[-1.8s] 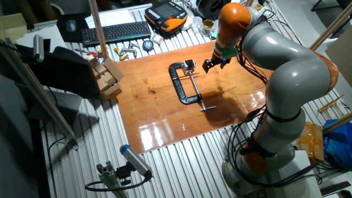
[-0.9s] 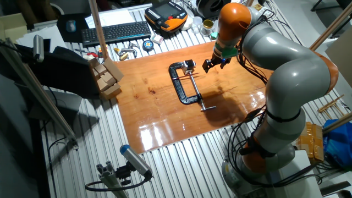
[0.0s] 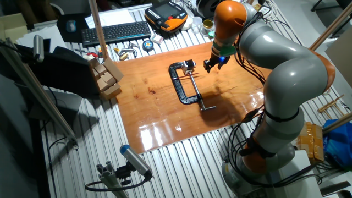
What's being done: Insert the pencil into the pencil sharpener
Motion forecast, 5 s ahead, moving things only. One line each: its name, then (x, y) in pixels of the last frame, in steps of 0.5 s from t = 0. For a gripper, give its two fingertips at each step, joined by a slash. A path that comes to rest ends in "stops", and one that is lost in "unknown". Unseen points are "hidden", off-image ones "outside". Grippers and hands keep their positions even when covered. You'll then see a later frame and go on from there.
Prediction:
gripper: (208, 71)/(217, 68) (210, 71)/(214, 69) (212, 70)/(212, 70) (208, 72)/(208, 72) (204, 73)/(204, 73) (199, 74)/(199, 74) (196, 74)/(196, 74) stops

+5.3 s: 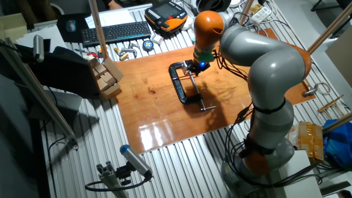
gripper: (196, 74)/(196, 74) (191, 74)/(191, 74) (187, 74)/(187, 74) (184, 74)/(184, 74) stops

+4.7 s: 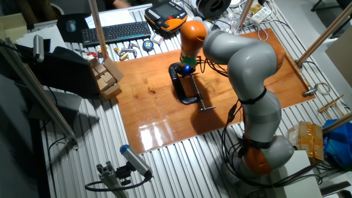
gripper: (182, 76)/(182, 76) (182, 76)/(182, 76) (182, 76)/(182, 76) (182, 75)/(182, 75) (182, 75)/(182, 75) (179, 74)/(184, 75) (178, 72)/(185, 76) (178, 70)/(186, 77) (178, 69)/(186, 77) (180, 70)/(185, 77) (181, 70)/(185, 77)

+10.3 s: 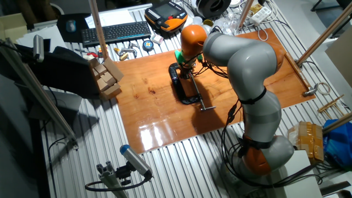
thin red pencil: (185, 74) (184, 74) (184, 74) (180, 75) (177, 76) (177, 76) (177, 76) (177, 76) (177, 76) (175, 76) (171, 76)
gripper: (181, 75)/(182, 76) (181, 75)/(182, 76) (180, 75)/(180, 76) (177, 76)/(177, 77) (173, 76)/(174, 77) (173, 76)/(173, 77) (173, 76)/(173, 77) (173, 76)/(173, 77) (173, 76)/(173, 77) (172, 76)/(172, 77) (167, 76)/(167, 77)

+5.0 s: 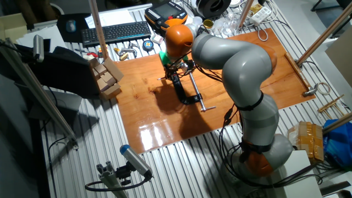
thin red pencil: (171, 76) (168, 75) (168, 75) (167, 74) (167, 75) (167, 75) (166, 73) (166, 72) stops
gripper: (167, 76)/(167, 77) (164, 75)/(164, 76) (163, 74)/(163, 75) (163, 74)/(163, 75) (163, 74)/(163, 75) (163, 74)/(163, 75) (162, 73)/(162, 74) stops

